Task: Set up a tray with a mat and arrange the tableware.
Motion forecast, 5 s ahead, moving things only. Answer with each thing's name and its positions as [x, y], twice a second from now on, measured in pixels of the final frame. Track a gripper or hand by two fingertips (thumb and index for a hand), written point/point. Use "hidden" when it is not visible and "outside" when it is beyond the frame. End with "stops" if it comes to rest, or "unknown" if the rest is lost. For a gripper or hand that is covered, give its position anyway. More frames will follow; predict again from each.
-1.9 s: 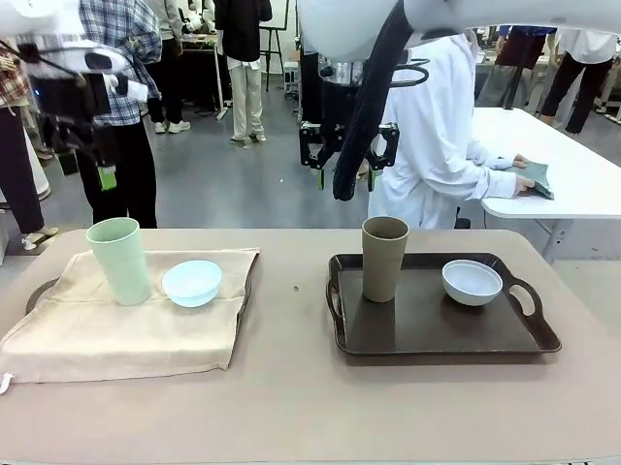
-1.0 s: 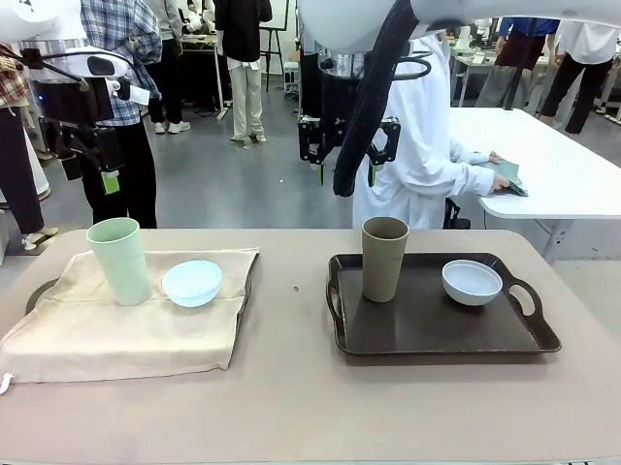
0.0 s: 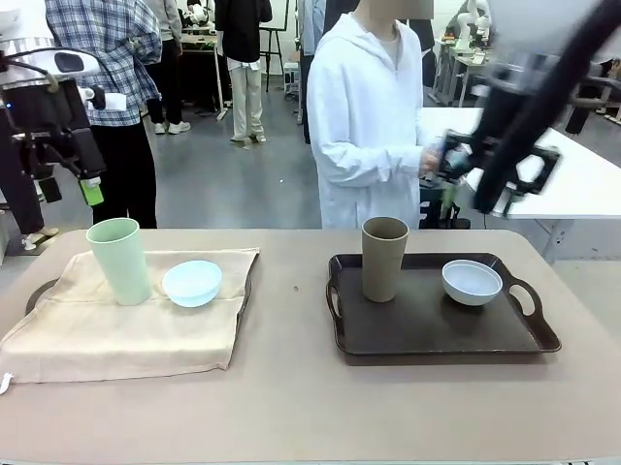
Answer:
teal cloth mat: [449, 161] [438, 172] [427, 175] [402, 178] [376, 184] [389, 193] [413, 196] [416, 198] [418, 200] [411, 199] [402, 195]
hand on the left: [440, 157]/[437, 166] [414, 158]/[415, 167] [396, 157]/[395, 167] [369, 159]/[367, 169] [343, 165]/[340, 174] [355, 175]/[350, 183] [376, 177]/[370, 185] [379, 179]/[372, 187] [381, 180]/[375, 188] [375, 178]/[368, 186] [366, 175]/[358, 184]
hand on the right: [452, 144]/[458, 148] [446, 154]/[453, 156] [443, 158]/[451, 162] [425, 164]/[434, 170] [403, 170]/[412, 175] [418, 178]/[427, 183] [446, 180]/[456, 186] [450, 183]/[460, 188] [454, 186]/[464, 191] [447, 184]/[457, 189] [437, 180]/[446, 184]
robot's left gripper: [98, 201]/[61, 198] [84, 214]/[48, 214] [67, 207]/[33, 212] [13, 193]/outside outside outside stops
robot's right gripper: [483, 207]/[431, 197] [555, 236]/[499, 221] [601, 244]/[546, 223] outside outside outside outside stops

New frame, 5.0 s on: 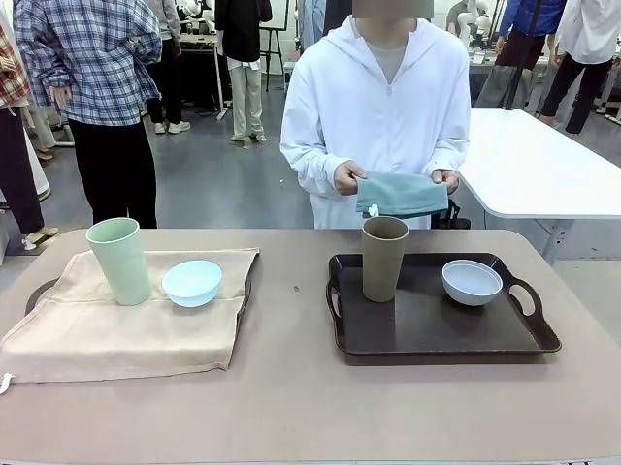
teal cloth mat: [402, 195] [399, 189] [374, 187] [378, 186] [392, 184] [394, 183] [402, 185] [400, 188] stops
hand on the left: [366, 175]/[358, 184] [363, 165]/[357, 173] [370, 148]/[367, 157] [392, 145]/[393, 154] [406, 147]/[409, 157] [409, 149]/[412, 158] [404, 152]/[405, 159] [400, 153]/[400, 160] [396, 154]/[395, 162] [391, 155]/[389, 163] [386, 155]/[384, 164]
hand on the right: [437, 180]/[446, 184] [434, 179]/[443, 183] [421, 178]/[419, 186] [411, 159]/[409, 169] [409, 148]/[411, 158] [412, 147]/[411, 155] [416, 149]/[414, 157] [414, 153]/[417, 160] [412, 156]/[418, 162] stops
robot's left gripper: outside outside [92, 158]/[85, 163] [171, 190]/[175, 184] [244, 214]/[242, 200] [302, 258]/[290, 232] [323, 267]/[309, 242] [361, 296]/[344, 269] [361, 296]/[344, 270] [360, 293]/[345, 266] [346, 279]/[342, 252]
robot's right gripper: outside outside outside/[606, 185] outside/[570, 218] [619, 255]/[567, 231] [618, 256]/[566, 231] [619, 255]/[566, 230] [619, 255]/[566, 230] [619, 255]/[566, 230] [619, 255]/[567, 230] [606, 256]/[555, 232]

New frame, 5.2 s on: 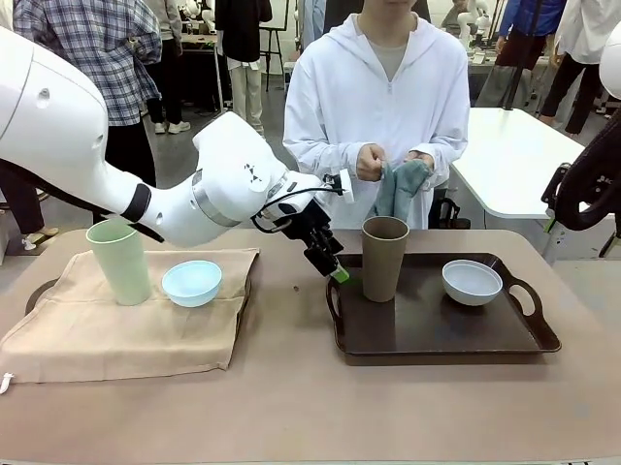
tall brown cup: [383, 259] [383, 259] [383, 259] [383, 259] [386, 259] [393, 260] [399, 262] [402, 263] [404, 262] [406, 261] [407, 253]
teal cloth mat: [399, 190] [401, 196] [407, 198] [404, 180] [390, 168] [382, 178] [388, 193] [392, 200] [393, 195] [394, 190] [395, 183]
hand on the left: [384, 155]/[381, 165] [368, 162]/[358, 170] [346, 156]/[338, 164] [358, 127]/[349, 137] [383, 107]/[372, 116] [392, 119]/[381, 127] [391, 132]/[383, 141] [386, 140]/[379, 150] [375, 142]/[367, 151] [364, 144]/[355, 152] [353, 139]/[344, 146]
hand on the right: [408, 158]/[418, 162] [438, 163]/[448, 167] [466, 172]/[475, 176] [470, 178]/[478, 183] [445, 169]/[456, 175] [412, 152]/[424, 159] [409, 153]/[418, 160] [411, 152]/[419, 159] [423, 150]/[431, 158] [435, 148]/[443, 157] [451, 141]/[456, 150]
robot's left gripper: [345, 279]/[341, 252] [349, 274]/[344, 248] [358, 274]/[354, 248] [359, 277]/[354, 251] [367, 289]/[364, 264] [379, 281]/[376, 257] [384, 282]/[382, 258] [393, 289]/[393, 262] [401, 287]/[400, 260] [412, 284]/[409, 258] [415, 285]/[412, 263]
robot's right gripper: [602, 254]/[550, 231] [569, 263]/[522, 242] [554, 274]/[510, 254] [555, 275]/[511, 255] [536, 273]/[493, 258] [514, 274]/[475, 264] [507, 279]/[470, 271] [508, 285]/[471, 277] [508, 285]/[471, 277] [504, 288]/[474, 282] [498, 287]/[485, 284]

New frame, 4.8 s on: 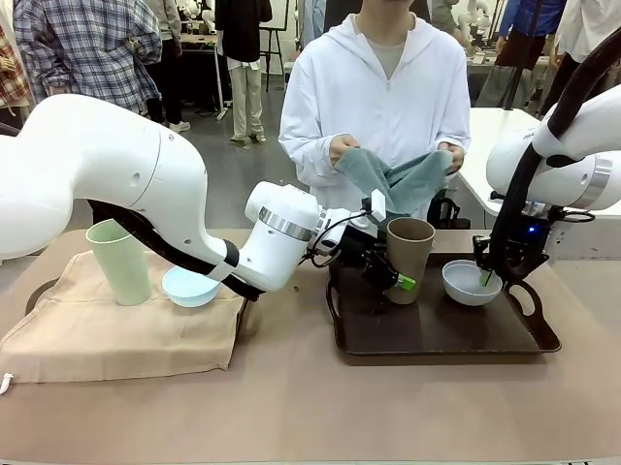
tall brown cup: [408, 261] [407, 241] [407, 222] [407, 202] [411, 179] stops
light grey bowl: [472, 282] [483, 263] [494, 244] [505, 225] [512, 202] [513, 199] [513, 201] [513, 201] [513, 201] [513, 201] [511, 205]
teal cloth mat: [395, 187] [396, 178] [398, 170] [399, 161] [398, 172] [420, 215] [440, 271] [446, 320] stops
hand on the left: [358, 145]/[347, 152] [344, 129]/[339, 137] [330, 112]/[330, 122] [316, 96]/[321, 107] [316, 116]/[321, 127] [328, 182]/[327, 194] [337, 259]/[330, 276] [336, 312]/[327, 335] [333, 267]/[325, 278] [326, 236]/[319, 241] [314, 227]/[310, 235]
hand on the right: [442, 147]/[450, 156] [464, 131]/[466, 140] [485, 114]/[481, 124] [506, 98]/[497, 108] [508, 116]/[498, 125] [528, 180]/[532, 188] [545, 253]/[563, 267] [541, 299]/[565, 326] [503, 263]/[518, 273] [465, 217]/[472, 227] [428, 226]/[435, 232]
robot's left gripper: [417, 281]/[416, 270] [415, 284]/[413, 262] [414, 280]/[410, 259] [413, 236]/[405, 211] [419, 201]/[406, 172] [417, 210]/[406, 181] stops
robot's right gripper: [502, 287]/[481, 283] [492, 285]/[491, 285] [498, 279]/[496, 279] [536, 231]/[534, 231] [552, 198]/[550, 198] [551, 204]/[549, 204] stops

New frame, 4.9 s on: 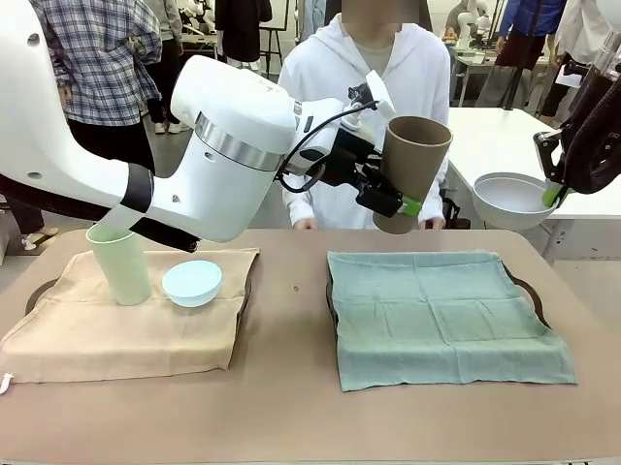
tall brown cup: [411, 174] [401, 190] [397, 210] [395, 231] [392, 252] [393, 263] [393, 268] stops
light grey bowl: [513, 201] [504, 224] [493, 243] [482, 261] [472, 278] [470, 285] [471, 288] stops
robot's left gripper: [418, 208]/[406, 179] [414, 216]/[403, 189] [396, 254]/[392, 228] [394, 283]/[391, 257] [401, 283]/[398, 257] [403, 287]/[400, 261] [400, 296]/[398, 270] [398, 296]/[395, 266] [376, 297]/[373, 270] [341, 286]/[335, 260] [263, 258]/[243, 232]
robot's right gripper: [551, 204]/[549, 204] [545, 219]/[543, 219] [518, 255]/[516, 255] [503, 279]/[501, 279] [499, 286]/[497, 286] [499, 288]/[497, 287] [499, 292]/[498, 292] [510, 290]/[491, 286] [529, 280]/[491, 272] [547, 259]/[498, 251] [551, 239]/[500, 235]

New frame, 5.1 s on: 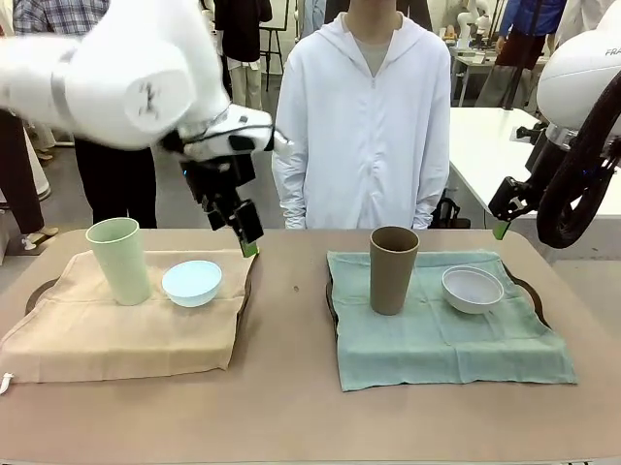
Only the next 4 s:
robot's left gripper: [251, 256]/[226, 230] [305, 241]/[262, 227] [290, 238]/[249, 220] [291, 240]/[250, 222] [170, 219]/[128, 208] [36, 230]/outside [14, 202]/outside outside outside
robot's right gripper: [550, 240]/[499, 236] [546, 242]/[495, 238] [548, 240]/[497, 236] [548, 240]/[497, 236] [572, 247]/[519, 240] [604, 245]/[546, 237] outside/[584, 222] outside outside

